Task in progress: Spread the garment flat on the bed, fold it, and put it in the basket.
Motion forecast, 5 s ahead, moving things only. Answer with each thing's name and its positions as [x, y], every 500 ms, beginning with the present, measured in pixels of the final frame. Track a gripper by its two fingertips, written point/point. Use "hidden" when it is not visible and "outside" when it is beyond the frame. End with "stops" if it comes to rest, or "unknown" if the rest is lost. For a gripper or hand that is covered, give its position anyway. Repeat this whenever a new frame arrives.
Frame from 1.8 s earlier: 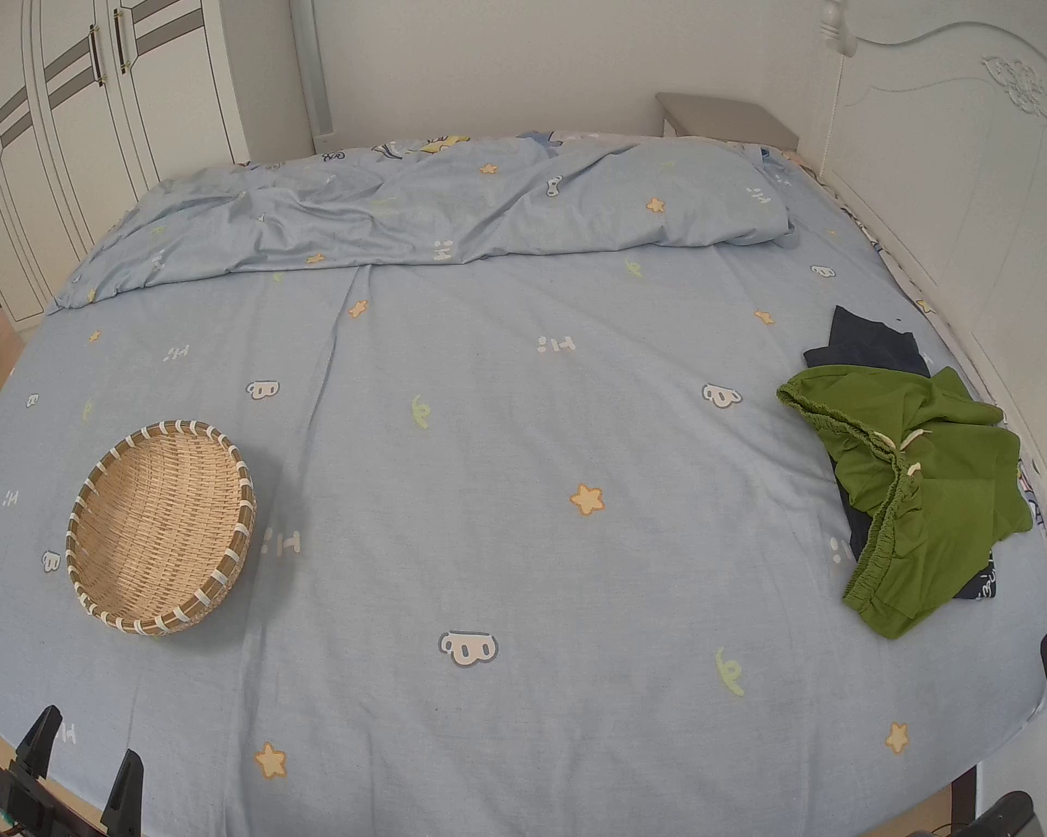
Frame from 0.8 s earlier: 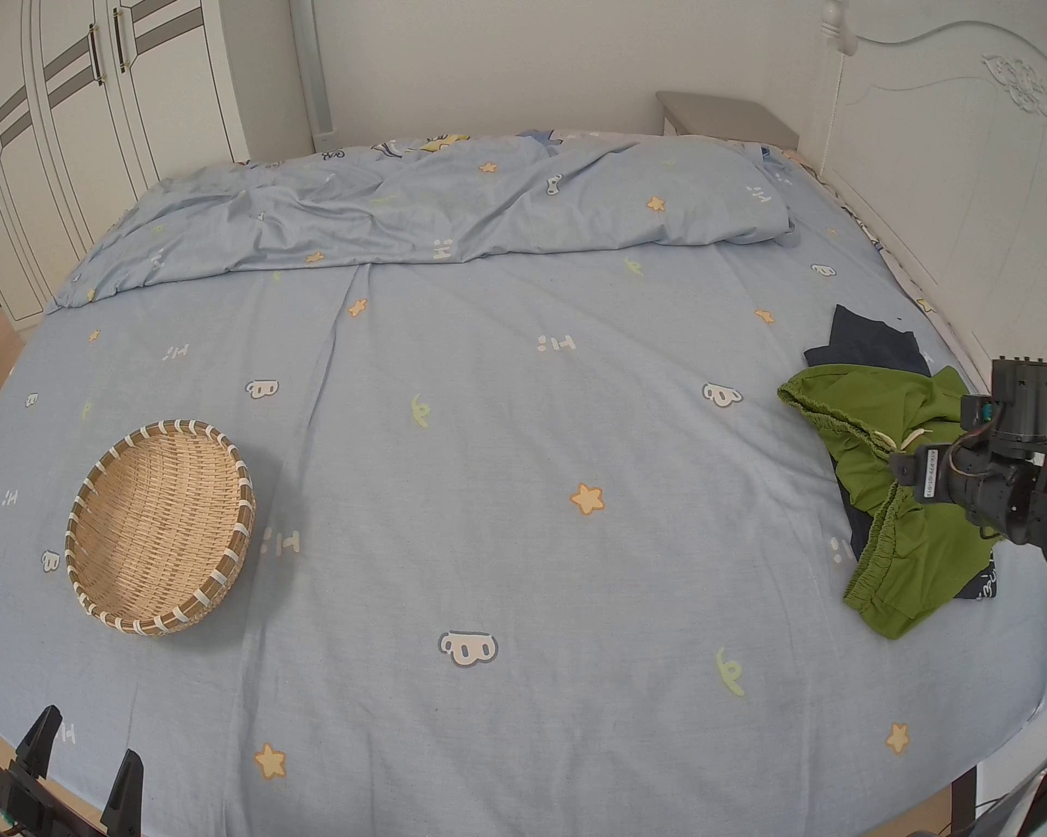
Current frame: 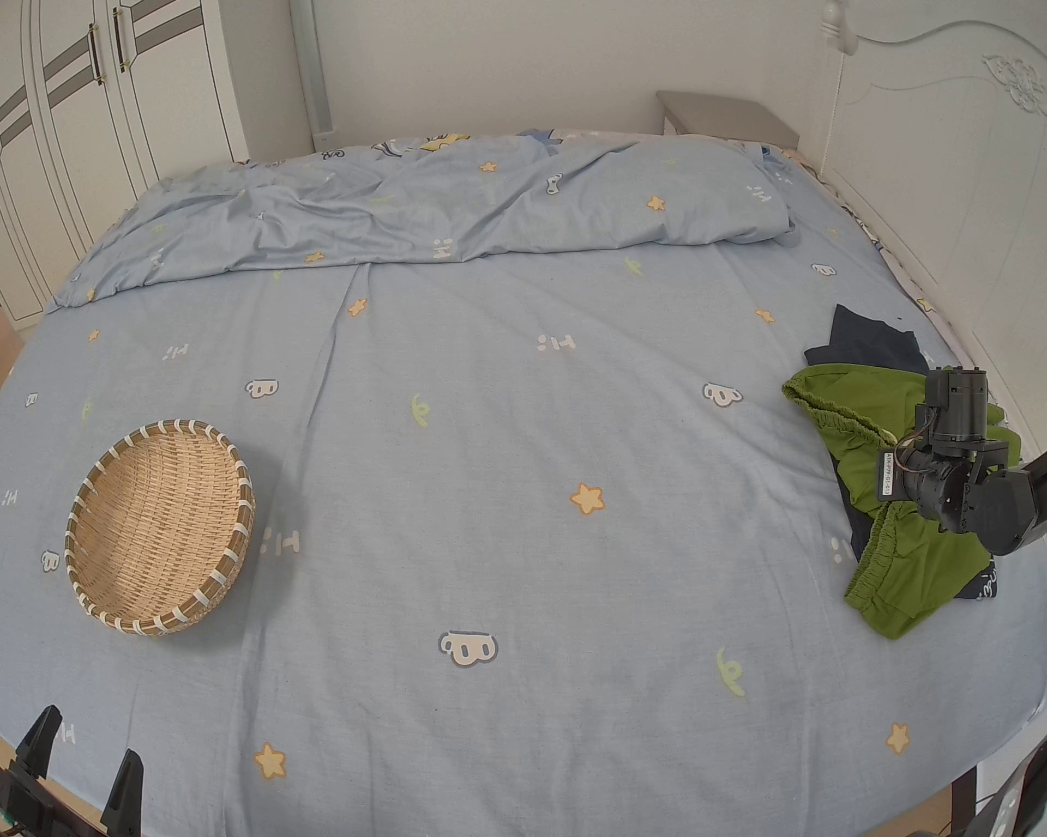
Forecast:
green shorts: [923, 486] [924, 486] [909, 503] [869, 522] [757, 548] [658, 570] [633, 585] stops
robot's left gripper: [53, 703]/[128, 748] [53, 703]/[128, 749] [53, 703]/[128, 749] [53, 703]/[128, 749] [53, 703]/[128, 749] [53, 703]/[128, 749] [53, 703]/[129, 749] [53, 700]/[129, 750] [124, 692]/[167, 780] [263, 651]/[306, 705] [349, 670]/[398, 721]
robot's right gripper: [887, 461]/[905, 459] [894, 464]/[901, 463] [841, 456]/[849, 456] [795, 444]/[804, 444] [593, 438]/[606, 438] [448, 444]/[472, 444] [398, 517]/[519, 507] [572, 540]/[673, 537] [738, 506]/[809, 528] [794, 500]/[858, 522] [826, 493]/[886, 510]

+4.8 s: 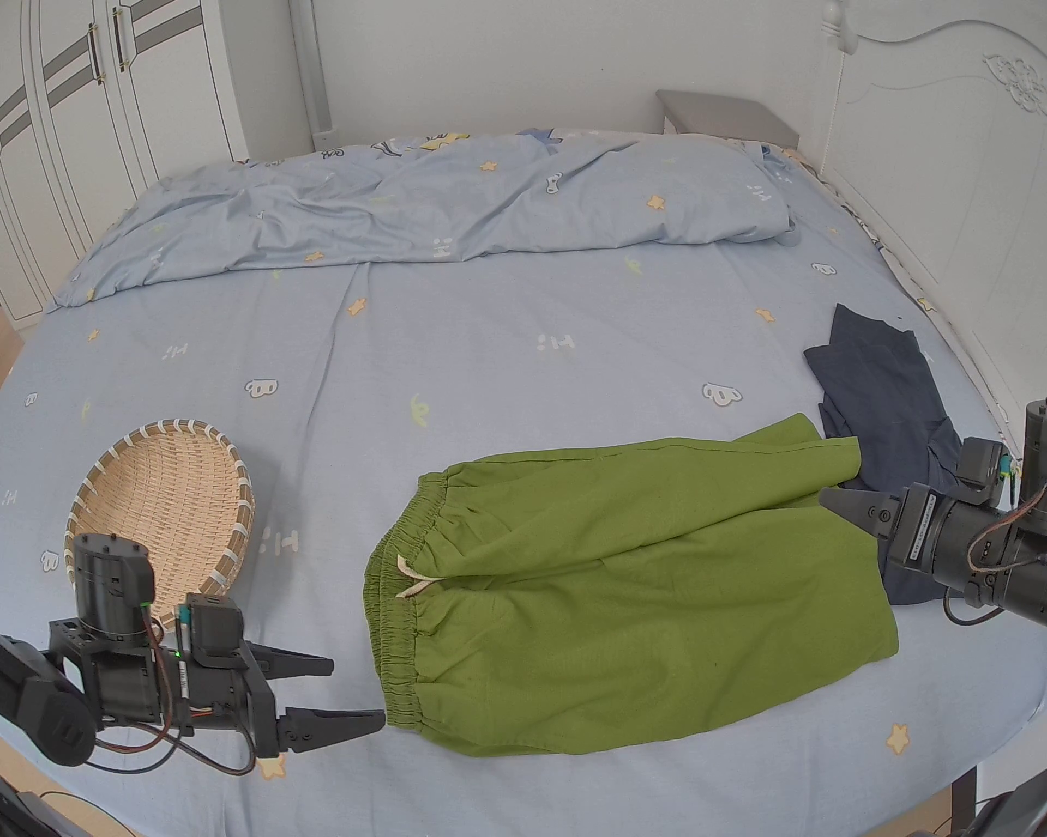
green shorts: [628, 588] [628, 588] [628, 589] [627, 593] [617, 604] [602, 609] [598, 610] [597, 610] [596, 612] [589, 624] [583, 638]
robot's left gripper: [328, 659]/[375, 712] [376, 669]/[424, 723] [398, 686]/[430, 721] [403, 712]/[408, 715] [353, 727]/[358, 728] [321, 703]/[325, 704] [314, 694]/[318, 695] [313, 692]/[318, 692] [312, 689]/[316, 690] [302, 743]/[307, 743] [283, 765]/[287, 765]
robot's right gripper: [817, 496]/[878, 515] [830, 491]/[890, 508] [829, 493]/[888, 509] [829, 497]/[889, 513] [848, 582]/[896, 588] [851, 670]/[895, 664] [815, 725]/[856, 719] [802, 729]/[836, 728] [817, 727]/[820, 727] [823, 735]/[826, 735] [825, 753]/[828, 752]

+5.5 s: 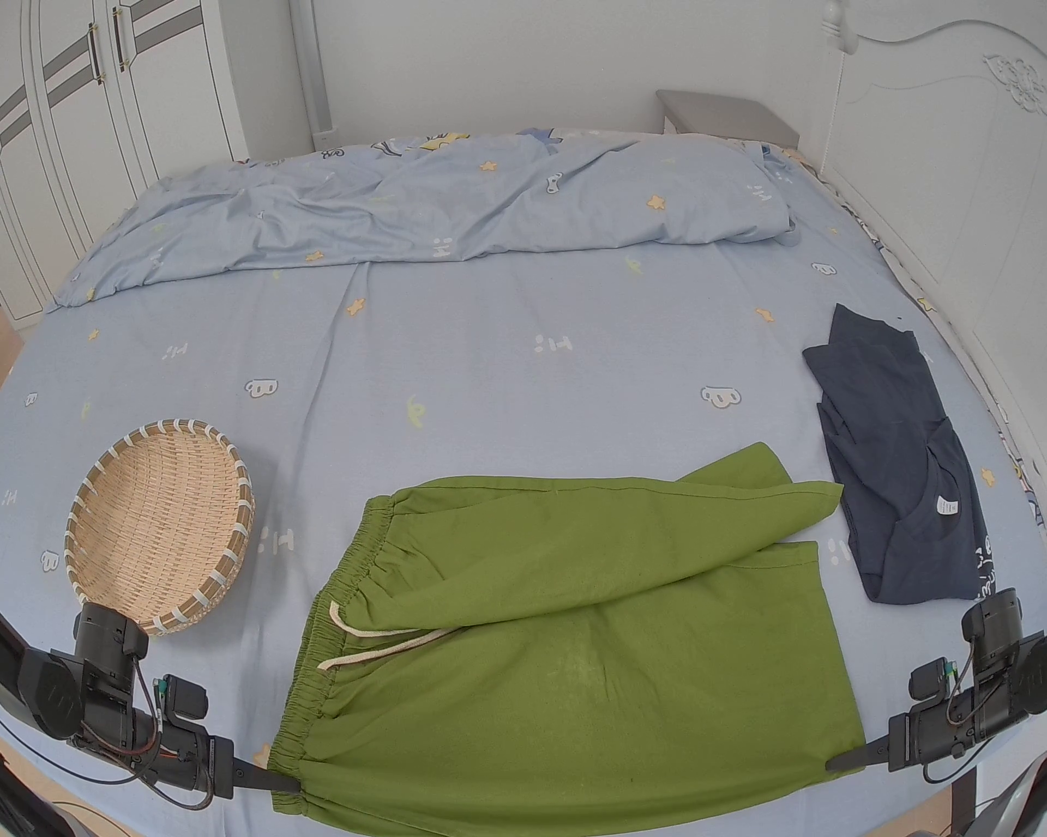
robot's left gripper: [285, 778]/[289, 779] [270, 776]/[315, 783] [245, 721]/[288, 718] [264, 522]/[309, 503] [350, 443]/[407, 420] [359, 490]/[417, 469] [376, 509]/[405, 500] [382, 501]/[386, 500] [368, 486]/[372, 484] stops
robot's right gripper: [827, 763]/[830, 763] [809, 767]/[844, 762] [838, 715]/[873, 710] [879, 502]/[916, 502] [846, 425]/[887, 425] [837, 431]/[879, 431] [835, 433]/[877, 433] [832, 441]/[875, 441] [824, 472]/[869, 475] [802, 485]/[843, 485] [790, 490]/[829, 489]

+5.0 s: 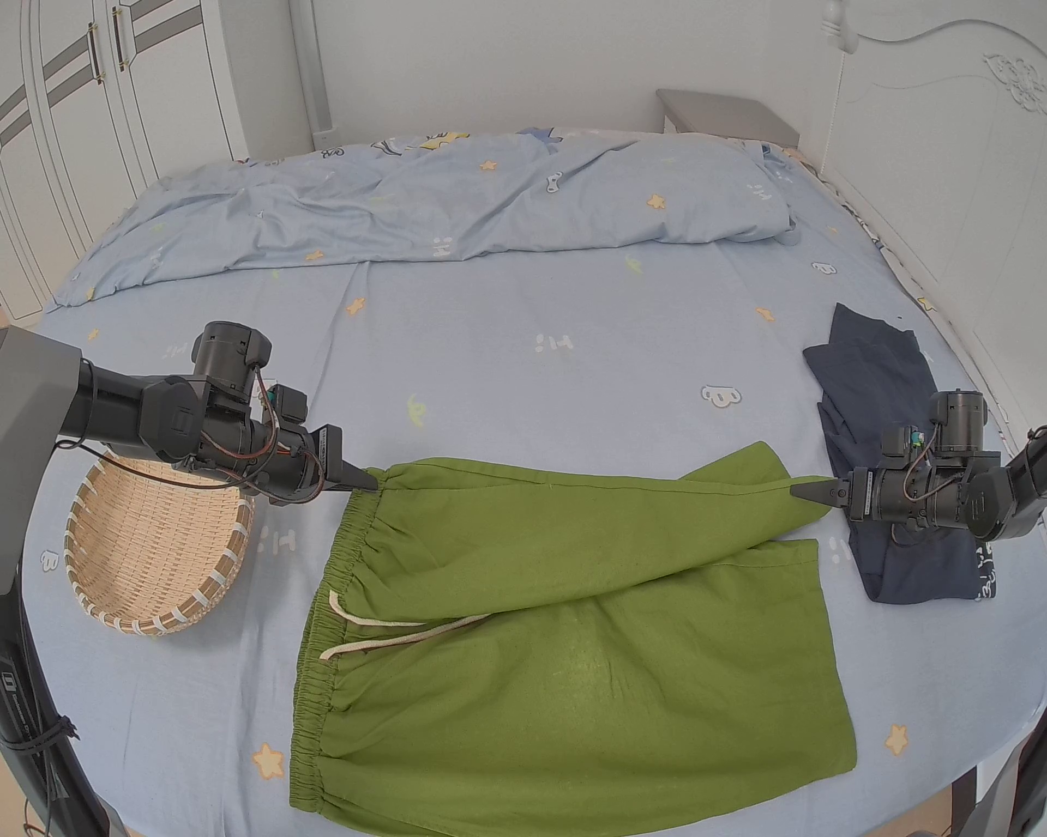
green shorts: [574, 647] [574, 647] [574, 647] [573, 644] [566, 626] [570, 614] [572, 603] [568, 591] stops
robot's left gripper: [365, 480]/[369, 478] [365, 480]/[370, 479] [365, 480]/[369, 479] [362, 476]/[366, 474] [333, 453]/[337, 451] [330, 448]/[334, 447] [327, 439]/[331, 437] [312, 422]/[316, 421] [311, 409]/[315, 408] [314, 411]/[318, 409] [305, 415]/[327, 408]
robot's right gripper: [790, 490]/[829, 489] [788, 488]/[825, 487] [806, 488]/[811, 488] [798, 460]/[803, 460] [791, 401]/[796, 401] [817, 408]/[822, 407] [833, 385]/[838, 384] [788, 356]/[794, 357] [758, 336]/[764, 337] [743, 330]/[749, 330] [713, 354]/[737, 356]

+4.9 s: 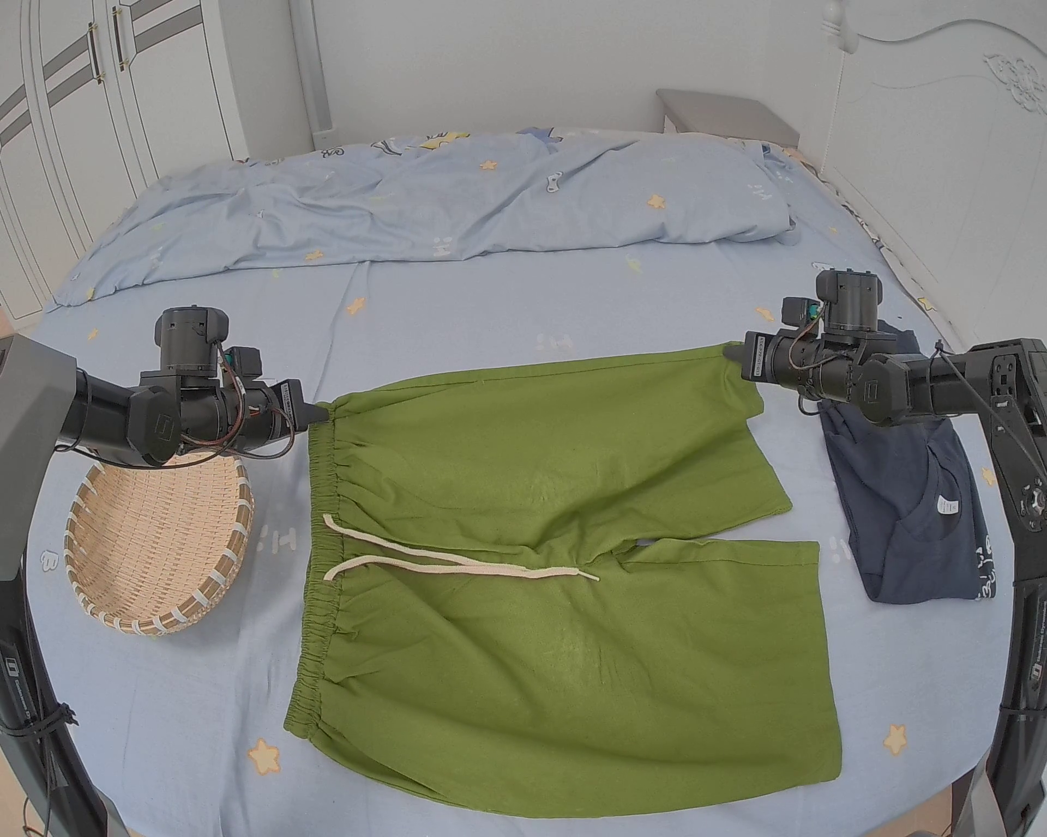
green shorts: [561, 585] [563, 593] [563, 593] [563, 593] [563, 593] [564, 594] [564, 595] [563, 600] [561, 607] stops
robot's left gripper: [312, 412]/[319, 410] [293, 421]/[348, 402] [280, 454]/[338, 430] [270, 650]/[321, 628] [279, 759]/[325, 760] [290, 740]/[336, 737] [316, 725]/[320, 725] [306, 770]/[311, 769] [296, 769]/[300, 769] stops
robot's right gripper: [723, 352]/[733, 353] [701, 354]/[755, 360] [757, 387]/[809, 405] [797, 537]/[847, 548] [823, 578]/[868, 578] [828, 568]/[872, 567] [830, 567]/[874, 567] [819, 698]/[866, 686] [801, 787]/[845, 769] [784, 787]/[829, 770] [768, 780]/[807, 766]

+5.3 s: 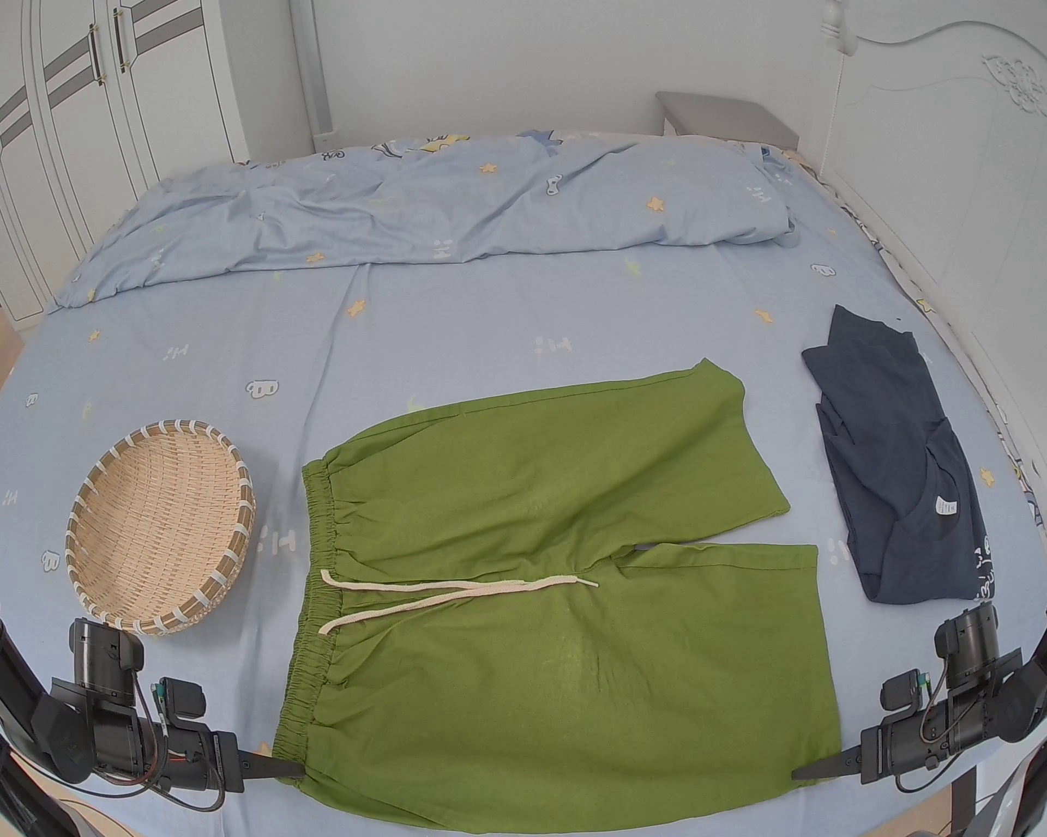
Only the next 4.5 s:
green shorts: [560, 608] [561, 621] [564, 602] [569, 562] [573, 526] [559, 511] [556, 499] [562, 496] [569, 494] [576, 492]
robot's left gripper: [292, 763]/[296, 763] [283, 766]/[288, 765] [270, 800]/[274, 800] [260, 703]/[264, 701] [273, 550]/[278, 544] [256, 521]/[260, 515] stops
robot's right gripper: [788, 775]/[799, 773] [813, 802]/[817, 801] [824, 812]/[828, 810] [864, 647]/[867, 647] [863, 423]/[866, 425] [799, 365]/[803, 368] [767, 330]/[771, 333] [761, 348]/[765, 351] [814, 367]/[817, 370] [820, 318]/[824, 321]

